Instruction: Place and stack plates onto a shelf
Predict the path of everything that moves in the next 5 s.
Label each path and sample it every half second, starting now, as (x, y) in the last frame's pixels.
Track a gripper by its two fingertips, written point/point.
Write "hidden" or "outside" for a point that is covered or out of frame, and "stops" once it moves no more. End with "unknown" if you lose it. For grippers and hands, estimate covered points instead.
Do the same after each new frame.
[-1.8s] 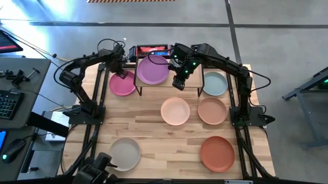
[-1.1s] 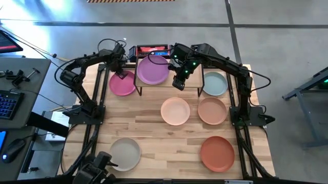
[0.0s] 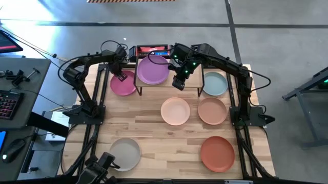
magenta plate: (124, 83) (124, 82) (124, 82) (123, 81) (121, 78) (119, 76) (116, 78) (117, 82) (118, 82) (118, 80) (118, 72)
robot's left gripper: (117, 75)/(117, 75) (116, 73)/(116, 73) (115, 73)/(115, 73) (114, 72)/(114, 72) (110, 68)/(110, 68) (107, 67)/(107, 67) (103, 68)/(103, 68) (105, 71)/(105, 71) (107, 74)/(107, 74) (104, 70)/(104, 70) (102, 60)/(102, 60)
robot's right gripper: (173, 85)/(174, 82) (173, 85)/(174, 82) (173, 85)/(174, 82) (173, 85)/(174, 82) (173, 85)/(174, 82) (173, 84)/(173, 82) (173, 84)/(173, 82) (173, 84)/(173, 82) (173, 84)/(173, 82) (172, 84)/(173, 81) (166, 78)/(167, 75)

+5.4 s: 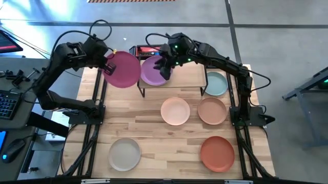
magenta plate: (122, 70) (132, 71) (142, 73) (147, 70) (148, 68) (149, 69) (150, 66) (154, 63) (156, 61) (157, 62) (156, 65)
robot's left gripper: (106, 59)/(106, 59) (119, 62)/(119, 62) (128, 61)/(128, 61) (131, 58)/(131, 58) (132, 58)/(132, 58) (132, 59)/(133, 59) (132, 54)/(134, 56) (132, 50)/(134, 52) (133, 52)/(136, 54) stops
robot's right gripper: (154, 67)/(155, 64) (150, 57)/(153, 52) (155, 61)/(158, 57) (158, 63)/(161, 59) (161, 60)/(161, 60) (161, 59)/(161, 59) (163, 57)/(163, 57) (167, 52)/(167, 52) (169, 48)/(169, 48) (168, 54)/(168, 54) (165, 57)/(165, 57)

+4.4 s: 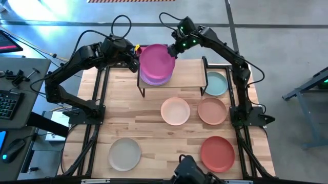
magenta plate: (157, 61) (156, 64) (156, 67) (155, 69) (156, 70) stops
robot's left gripper: (134, 52)/(136, 54) (134, 52)/(136, 54) (134, 52)/(136, 54) (134, 52)/(136, 54) (134, 52)/(136, 54) (134, 52)/(136, 54) (134, 52)/(136, 54) (133, 53)/(135, 55) (132, 68)/(134, 70) (131, 84)/(132, 87) (130, 97)/(132, 99)
robot's right gripper: (168, 52)/(168, 52) (165, 57)/(165, 57) (165, 60)/(165, 60) (165, 60)/(165, 60) (167, 61)/(169, 60) (169, 62)/(170, 61) (169, 67)/(171, 65) (171, 64)/(173, 63) (181, 70)/(183, 68) (179, 85)/(180, 83) (179, 111)/(180, 108)

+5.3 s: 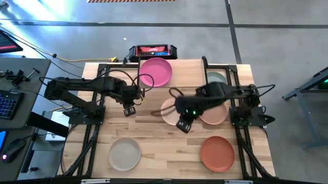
terracotta red plate: (217, 154) (217, 154) (217, 154) (217, 154) (218, 154) (219, 154) (220, 154) (219, 153) (219, 147) (209, 131) (200, 106)
robot's right gripper: (181, 122)/(183, 119) (196, 144)/(198, 142) (200, 156)/(202, 154) (202, 161)/(205, 159) (199, 161)/(202, 160) (201, 160)/(204, 159) (204, 159)/(204, 159) (207, 159)/(207, 159) (210, 155)/(210, 155) (199, 141)/(199, 141) (193, 119)/(193, 119)

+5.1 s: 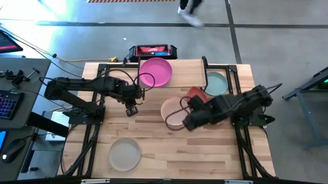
terracotta red plate: (198, 101) (185, 74) (175, 57) (169, 50) (158, 58) (153, 69) (154, 71) (155, 70) stops
robot's left gripper: (134, 100)/(135, 103) (133, 93)/(134, 95) (131, 88)/(133, 91) (131, 89)/(133, 91) (128, 86)/(130, 88) (127, 85)/(130, 86) (127, 85)/(130, 86) (127, 85)/(130, 86) (128, 86)/(130, 88) stops
robot's right gripper: (192, 113)/(192, 113) (184, 87)/(184, 87) (178, 69)/(178, 69) (175, 62)/(175, 62) (169, 70)/(169, 70) (165, 79)/(165, 79) (165, 81)/(165, 81) (165, 80)/(164, 79) (165, 75)/(164, 72) (165, 75)/(164, 72) (185, 76)/(185, 73)

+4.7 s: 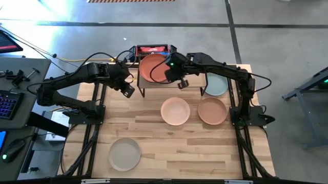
robot's right gripper: (171, 74)/(170, 71) (193, 77)/(193, 74) (205, 85)/(206, 83) (212, 92)/(213, 90) (216, 80)/(219, 79) (215, 70)/(218, 70) (208, 57)/(210, 57) (211, 57)/(214, 56) (215, 70)/(217, 68) (217, 75)/(219, 73) (217, 74)/(218, 72)

